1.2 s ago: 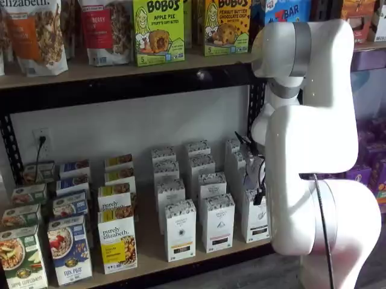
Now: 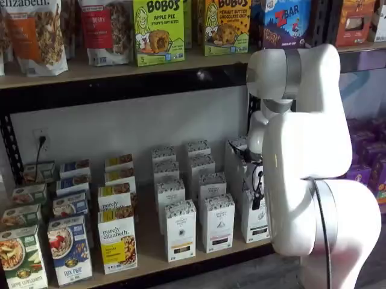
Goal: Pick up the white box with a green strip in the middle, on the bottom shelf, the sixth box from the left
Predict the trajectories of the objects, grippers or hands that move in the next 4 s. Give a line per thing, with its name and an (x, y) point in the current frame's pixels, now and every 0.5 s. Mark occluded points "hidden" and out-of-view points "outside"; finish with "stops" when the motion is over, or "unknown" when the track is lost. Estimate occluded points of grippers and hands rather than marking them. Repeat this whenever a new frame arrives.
white box with green strip: (257, 215) (257, 215) (257, 215) (257, 215) (258, 216) (258, 217) (259, 219) (259, 222) (259, 223)

